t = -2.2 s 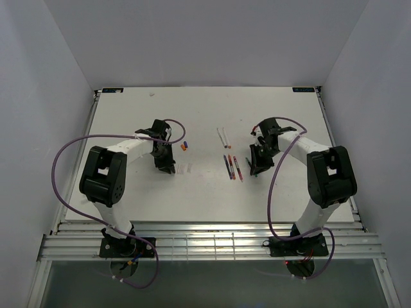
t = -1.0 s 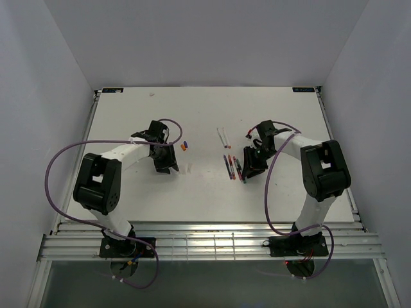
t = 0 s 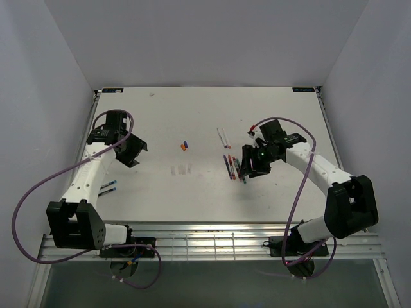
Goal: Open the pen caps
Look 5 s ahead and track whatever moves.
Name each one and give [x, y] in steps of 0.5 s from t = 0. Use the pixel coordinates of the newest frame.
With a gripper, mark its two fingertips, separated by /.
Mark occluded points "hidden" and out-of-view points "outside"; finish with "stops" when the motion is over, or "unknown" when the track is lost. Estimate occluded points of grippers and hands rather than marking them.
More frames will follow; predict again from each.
robot's left gripper: [138, 162]/[145, 150] [123, 168]/[126, 155] [115, 176]/[116, 165] [109, 179]/[109, 170] [109, 182]/[109, 173] [112, 185]/[111, 176] [112, 186]/[112, 177] [113, 185]/[112, 178] [113, 180]/[113, 179] [114, 180]/[114, 178] [141, 157]/[142, 155]
robot's right gripper: [240, 176]/[249, 176] [235, 182]/[244, 182] [233, 183]/[242, 183] [231, 185]/[240, 185] [231, 185]/[240, 185] [231, 186]/[240, 186] [232, 185]/[241, 185] [234, 183]/[244, 183] [237, 180]/[246, 180] stops

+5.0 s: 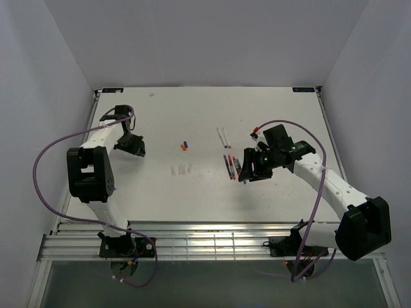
light blue pen: hidden hidden [203, 149] [203, 152] [204, 157] [208, 165] [212, 179] [209, 182] [206, 184] stops
clear pen cap: hidden hidden [203, 133] [203, 135] [203, 140] [207, 147] [209, 161] [206, 164] [202, 165] stops
robot's left gripper: [143, 155]/[144, 154] [195, 146]/[196, 145] [204, 168]/[205, 168] [204, 172]/[205, 172] [204, 173]/[204, 173] [200, 172]/[203, 171] [202, 166]/[206, 164] [203, 164]/[207, 161] [202, 165]/[206, 162] stops
robot's right gripper: [239, 179]/[249, 179] [225, 168]/[233, 170] [216, 151]/[222, 155] [202, 153]/[207, 155] [195, 158]/[196, 158] [204, 166]/[205, 166] [206, 180]/[206, 180] [203, 184]/[204, 184] [200, 186]/[201, 186] stops

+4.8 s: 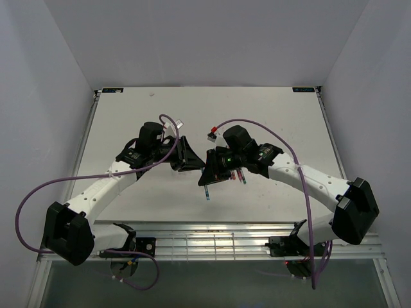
light blue pen: [205, 182] [205, 183] [210, 180] [213, 188] [224, 180] [246, 169] [257, 168] [258, 169] [255, 169] [242, 178] [241, 178]
clear pen cap: [202, 165] [202, 165] [203, 161] [205, 153] [194, 148] [177, 162] [170, 171] [168, 173] stops
robot's left gripper: [202, 167]/[206, 165] [203, 166]/[204, 165] [204, 160]/[205, 159] [207, 157]/[208, 155] [195, 144]/[197, 143] [175, 161]/[177, 161] [169, 171]/[171, 171] [167, 172]/[168, 172] stops
robot's right gripper: [199, 183]/[200, 183] [199, 184]/[200, 184] [206, 175]/[207, 175] [210, 178]/[211, 177] [210, 183]/[210, 183] [242, 168]/[243, 168] [254, 168]/[255, 168] [254, 171]/[255, 172] [251, 172]/[252, 172] [247, 171]/[251, 172] [248, 164]/[253, 165]

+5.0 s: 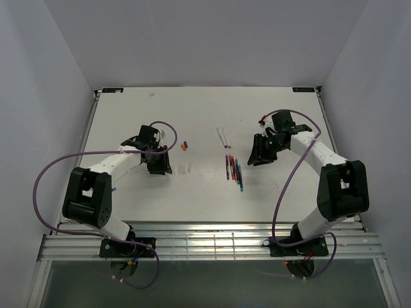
dark blue pen: [105, 193] [105, 193] [105, 193] [105, 193] [105, 193] [105, 193] [105, 189] [119, 175] [156, 143] [185, 148] [202, 162]
clear pen cap: hidden hidden hidden hidden hidden hidden hidden hidden [158, 124] [183, 135] [204, 145]
robot's left gripper: [165, 173]/[171, 172] [152, 168]/[161, 162] [127, 182]/[136, 165] [107, 186]/[110, 170] [104, 190]/[105, 175] [109, 195]/[109, 183] [109, 191]/[109, 190] [120, 174]/[120, 173] [156, 141]/[157, 140] [200, 166]/[200, 165] [202, 170]/[203, 170]
robot's right gripper: [249, 164]/[253, 164] [252, 175]/[257, 176] [247, 179]/[252, 180] [242, 181]/[247, 181] [240, 183]/[244, 184] [240, 184]/[245, 184] [241, 183]/[246, 184] [241, 177]/[247, 178] [236, 172]/[241, 173] [227, 162]/[232, 165] [206, 166]/[211, 169]

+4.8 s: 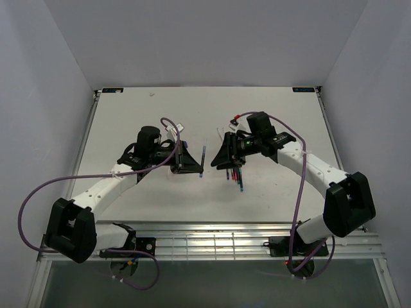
dark blue pen: [202, 160] [200, 164] [198, 166] [195, 168] [195, 169] [194, 170] [199, 175] [200, 181] [199, 181] [199, 179] [213, 187]
clear pen cap: [205, 144] [203, 147] [199, 149] [196, 151] [196, 152] [194, 153] [198, 158] [198, 163] [196, 164] [195, 163] [186, 152]
robot's left gripper: [203, 170]/[203, 170] [200, 175]/[201, 174] [198, 177]/[199, 177] [196, 178]/[196, 178] [196, 179]/[196, 179] [196, 180]/[196, 179] [192, 178]/[197, 175] [194, 172]/[199, 168] [195, 169]/[199, 166] [196, 163]/[197, 162] [187, 155]/[188, 153]
robot's right gripper: [211, 164]/[216, 167] [202, 162]/[206, 165] [198, 166]/[202, 168] [199, 166]/[203, 169] [194, 170]/[198, 172] [190, 174]/[190, 174] [195, 179]/[195, 180] [196, 184]/[197, 184] [194, 187]/[195, 187] [196, 182]/[197, 182] [214, 182]/[215, 181]

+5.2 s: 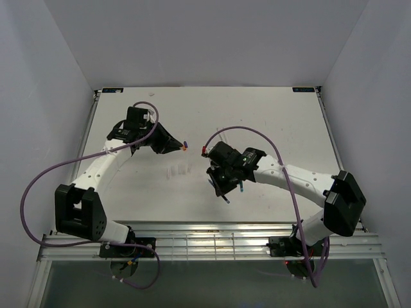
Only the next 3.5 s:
dark blue pen: [219, 191] [232, 177] [250, 175] [251, 178] [248, 180] stops
clear pen cap: [182, 146] [169, 163] [159, 178] [163, 175] [165, 175] hidden hidden hidden
robot's left gripper: [181, 147]/[182, 145] [164, 174]/[166, 173] [157, 180]/[159, 180] [160, 179]/[162, 178] [160, 176]/[166, 175] [160, 178]/[168, 176] [162, 177]/[170, 174] [167, 179]/[175, 175]
robot's right gripper: [218, 194]/[219, 193] [237, 178]/[238, 177] [248, 178]/[249, 178] [249, 181]/[250, 181] [247, 182]/[247, 182] [242, 180]/[248, 180] [244, 175]/[250, 175] [247, 185]/[263, 187]

